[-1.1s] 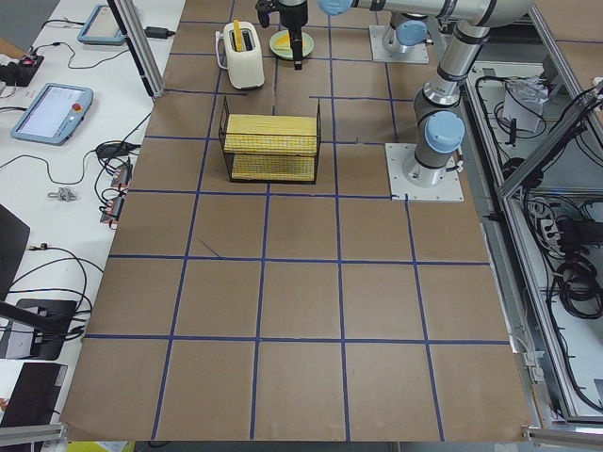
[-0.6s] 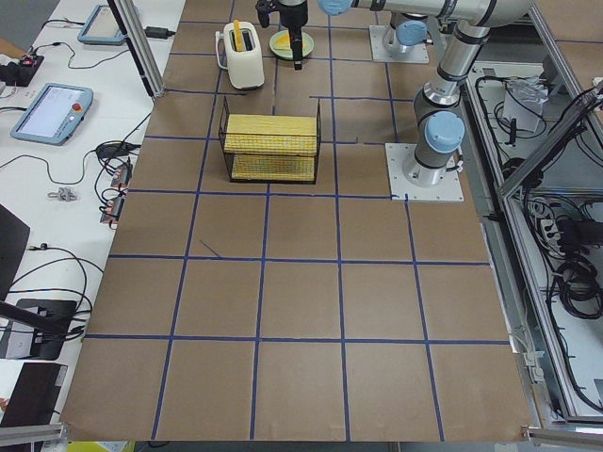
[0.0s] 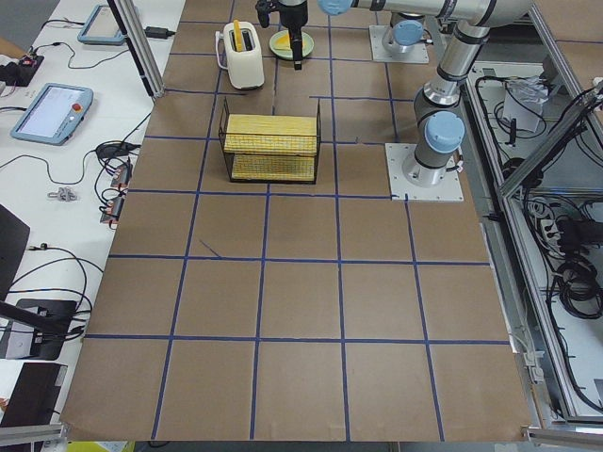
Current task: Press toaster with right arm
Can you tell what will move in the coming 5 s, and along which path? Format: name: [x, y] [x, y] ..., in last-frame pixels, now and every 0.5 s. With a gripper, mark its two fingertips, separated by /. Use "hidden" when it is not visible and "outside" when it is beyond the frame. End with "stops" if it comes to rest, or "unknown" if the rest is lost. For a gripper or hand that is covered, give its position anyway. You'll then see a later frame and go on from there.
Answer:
left gripper: outside outside outside [242, 7]/[243, 7] [238, 18]/[240, 18] [237, 21]/[239, 21] [236, 24]/[238, 24] [235, 28]/[237, 28] stops

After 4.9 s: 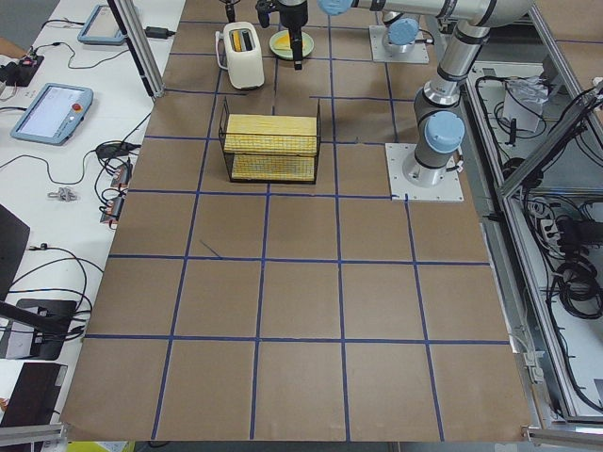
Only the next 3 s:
left gripper: [232, 30]/[234, 30] [228, 17]/[230, 17] outside outside outside outside outside

